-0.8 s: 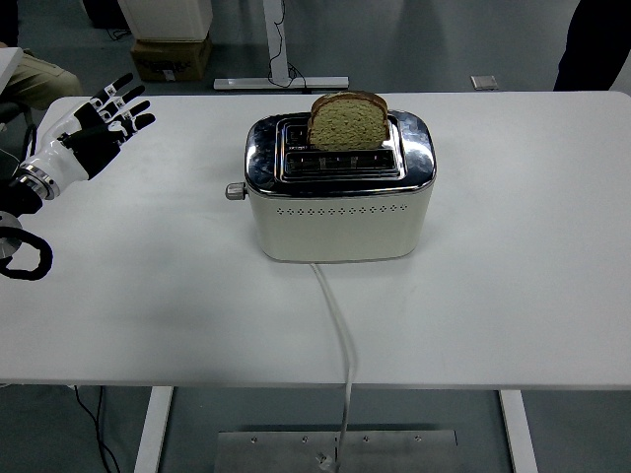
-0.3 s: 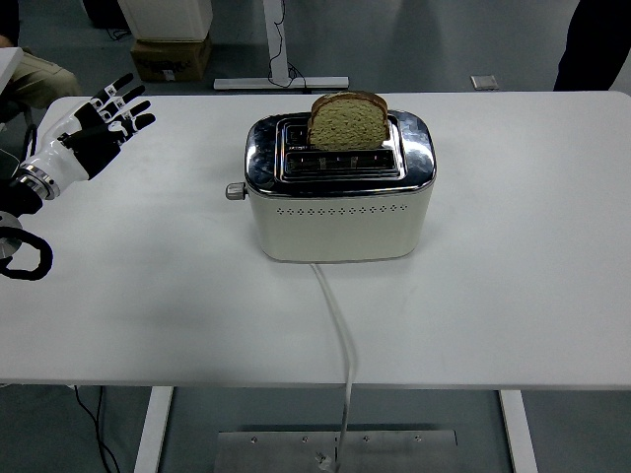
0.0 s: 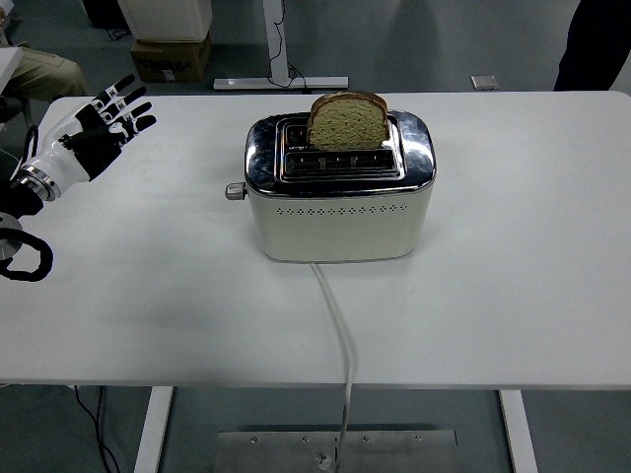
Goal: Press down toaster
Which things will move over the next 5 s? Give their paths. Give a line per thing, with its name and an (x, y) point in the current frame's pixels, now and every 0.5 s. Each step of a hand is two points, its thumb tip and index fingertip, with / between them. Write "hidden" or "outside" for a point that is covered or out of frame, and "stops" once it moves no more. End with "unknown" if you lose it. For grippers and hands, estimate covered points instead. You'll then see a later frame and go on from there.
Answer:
black and white robot hand: (127, 133)/(134, 76) (127, 133)/(134, 76) (131, 131)/(139, 74) (120, 130)/(133, 72) (122, 121)/(146, 60) (134, 187)/(163, 100) (101, 205)/(141, 118) (146, 242)/(193, 165) (171, 248)/(220, 173) (175, 256)/(226, 182) (182, 258)/(233, 185)

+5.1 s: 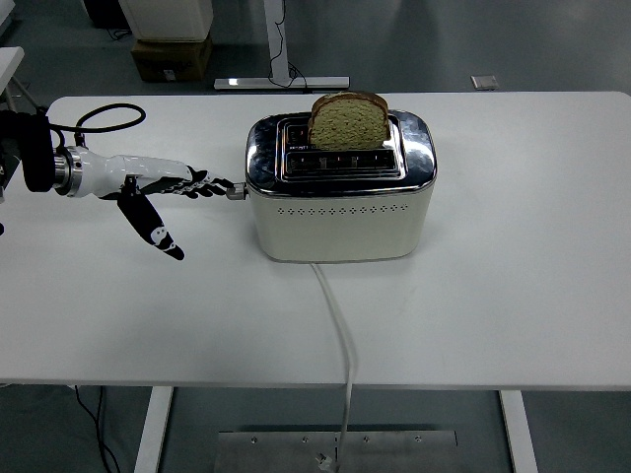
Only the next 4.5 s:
silver toaster lever: (236, 191) (238, 196) (241, 200) (244, 207) (245, 216) (241, 221) (241, 190) stops
slice of bread: (348, 128) (349, 134) (352, 139) (352, 148) (352, 154) (337, 149) (349, 132) stops
black and white robot hand: (183, 258)/(235, 185) (189, 264)/(240, 191) (195, 267)/(244, 195) (198, 274)/(246, 203) (199, 285)/(246, 213) (193, 292)/(239, 220) (190, 294)/(234, 226) (170, 223)/(209, 147) (162, 97)/(178, 31) (104, 50)/(115, 1)

